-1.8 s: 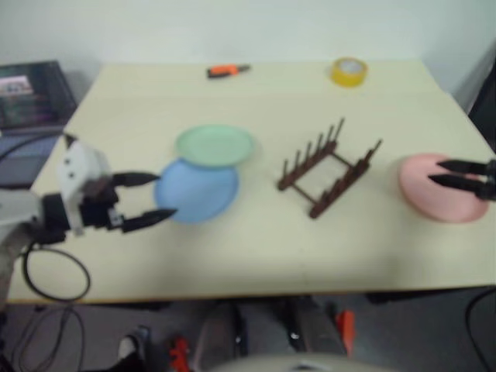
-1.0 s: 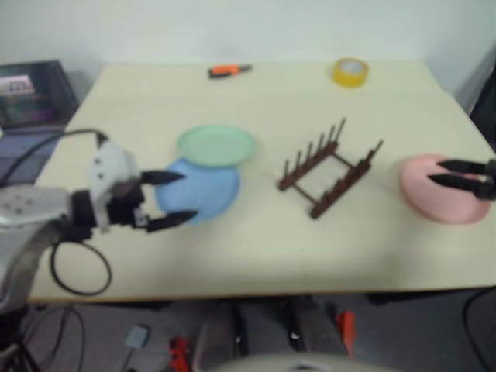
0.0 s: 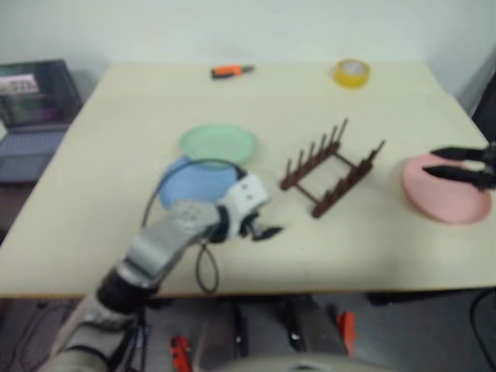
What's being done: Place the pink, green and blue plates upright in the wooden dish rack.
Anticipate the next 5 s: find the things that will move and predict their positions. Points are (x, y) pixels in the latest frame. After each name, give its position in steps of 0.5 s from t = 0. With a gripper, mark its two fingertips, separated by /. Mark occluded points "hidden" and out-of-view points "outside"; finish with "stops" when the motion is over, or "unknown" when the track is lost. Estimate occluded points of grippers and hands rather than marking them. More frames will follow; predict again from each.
wooden dish rack: (329, 171) (329, 171) (329, 171) (333, 170) (333, 166) (348, 167) (357, 173) (354, 174) (351, 173) stops
left gripper: (263, 200)/(284, 228) (288, 203)/(307, 229) (304, 200)/(322, 224) (318, 205)/(330, 219) (310, 201)/(316, 208) (308, 194)/(311, 201) (313, 196)/(315, 203) (312, 196)/(314, 203) (309, 186)/(311, 204) (304, 175)/(306, 204) (305, 191)/(307, 211)
right gripper: (429, 152)/(422, 168) (429, 153)/(422, 171) (427, 152)/(418, 171) (427, 152)/(417, 172) (428, 152)/(417, 172) (429, 154)/(418, 174) (433, 156)/(421, 176) (437, 156)/(424, 176) (436, 157)/(423, 177) (428, 165)/(416, 183) (411, 187)/(402, 199)

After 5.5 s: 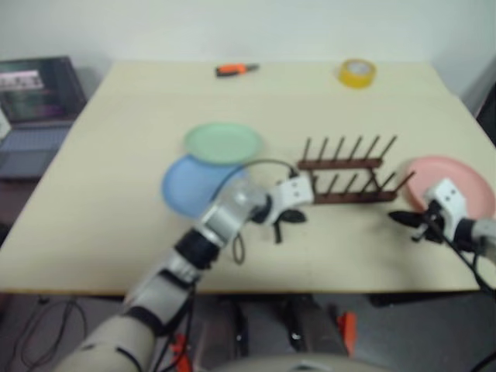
wooden dish rack: (350, 173) (348, 171) (346, 163) (344, 154) (342, 149) (341, 145) stops
pink plate: (448, 190) (448, 190) (448, 190) (448, 190) (448, 190) (448, 190) (448, 190) (448, 190) (448, 190) (447, 189) (456, 166)
left gripper: (305, 208)/(307, 218) (315, 201)/(317, 206) (315, 189)/(318, 193) (313, 180)/(315, 183) (312, 173)/(314, 177) (310, 168)/(312, 172) (301, 163)/(303, 169) (298, 158)/(307, 178) (297, 157)/(310, 188) (293, 161)/(306, 190) (292, 160)/(305, 189)
right gripper: (395, 210)/(387, 215) (380, 198)/(377, 200) (370, 190)/(367, 192) (362, 181)/(359, 184) (356, 175)/(353, 178) (350, 172)/(347, 174) (356, 177)/(351, 180) (409, 181)/(392, 196) (441, 189)/(418, 211) (433, 201)/(418, 214) (441, 180)/(436, 183)

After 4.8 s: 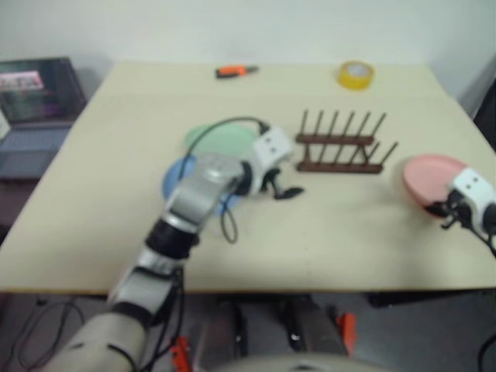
pink plate: (445, 188) (473, 133) (467, 43) (451, 37) (428, 62) (414, 77) (411, 85) (408, 93) (401, 106) (398, 118) (398, 123)
left gripper: (291, 160)/(305, 190) (293, 158)/(306, 188) (295, 158)/(308, 188) (291, 161)/(305, 191) (292, 163)/(307, 192) (292, 164)/(307, 194) (292, 164)/(306, 194) (293, 165)/(307, 195) (294, 165)/(308, 195) (294, 165)/(309, 195) (279, 154)/(295, 183)
right gripper: (428, 205)/(423, 208) (460, 144)/(456, 146) (472, 43)/(468, 44) (481, 16)/(477, 17) (449, 48)/(445, 50) (431, 67)/(427, 68) (426, 73)/(422, 75) (422, 79)/(418, 81) (414, 90)/(410, 92) (415, 94)/(409, 96) (435, 81)/(422, 87)

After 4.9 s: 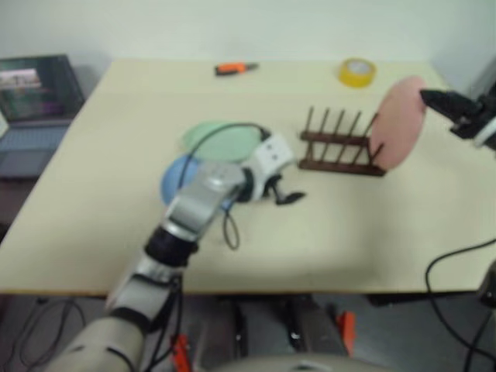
green plate: (222, 143) (222, 143) (222, 143) (222, 143) (222, 143) (223, 143) (226, 145) (224, 148) (219, 141) (246, 105) (252, 119)
left gripper: (292, 165)/(306, 195) (226, 110)/(250, 139) (165, 94)/(199, 108) (162, 109)/(195, 121) (163, 119)/(193, 129) (174, 132)/(201, 140) (187, 139)/(191, 139) (186, 138)/(191, 137) (178, 126)/(183, 126) (205, 79)/(209, 78) (211, 94)/(215, 93)
right gripper: (431, 90)/(419, 91) (453, 47)/(432, 70) (379, 76)/(364, 99) (354, 93)/(340, 114) (349, 101)/(335, 121) (347, 102)/(334, 122) (349, 101)/(335, 121) (347, 102)/(334, 121) (336, 105)/(322, 127) (253, 147)/(248, 178) (242, 152)/(241, 178)

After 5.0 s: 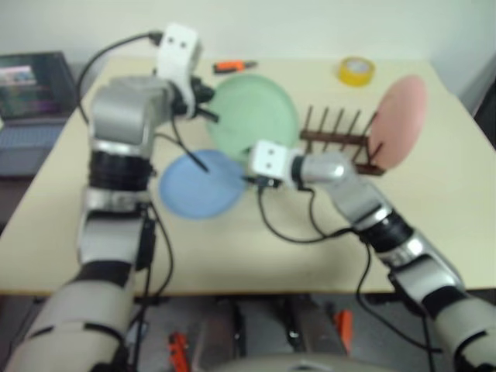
green plate: (252, 119) (246, 117) (248, 117) (256, 100) (303, 84) (350, 68) (363, 74) (367, 83) (367, 86) (365, 93) (362, 107)
left gripper: (211, 94)/(215, 93) (204, 90)/(212, 92) (187, 69)/(213, 84) (149, 14)/(191, 44) (170, 54)/(205, 86) (192, 95)/(218, 129) (198, 105)/(222, 138) (198, 106)/(223, 139) (198, 107)/(222, 140) stops
right gripper: (242, 152)/(241, 178) (247, 156)/(245, 161) (246, 152)/(245, 156) (253, 132)/(251, 136) (303, 101)/(300, 103) (352, 69)/(348, 71) (366, 69)/(362, 71) (370, 76)/(367, 77) (372, 78)/(369, 79) (372, 85)/(368, 86) (368, 98)/(364, 100)

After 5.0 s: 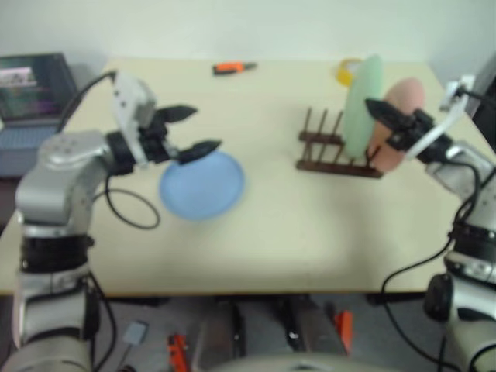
green plate: (362, 107) (359, 121) stops
blue plate: (202, 184) (202, 184) (202, 184) (202, 184) (202, 184) (202, 184) (200, 180) (205, 137) (211, 131) (212, 130) (217, 131)
left gripper: (198, 110)/(222, 142) (198, 110)/(222, 142) (190, 110)/(215, 142) (162, 143)/(189, 162) (152, 160)/(178, 171) (168, 167)/(173, 167) (164, 161)/(168, 161) (165, 111)/(170, 111) (170, 103)/(175, 103) (173, 103)/(177, 103) (168, 97)/(192, 107)
right gripper: (368, 98)/(364, 100) (360, 102)/(357, 104) (398, 78)/(375, 80) (323, 102)/(303, 125) (277, 120)/(258, 157) (274, 128)/(257, 164) (266, 135)/(250, 173) (232, 143)/(225, 183) (221, 154)/(218, 184) (222, 167)/(221, 172) (224, 164)/(222, 168)

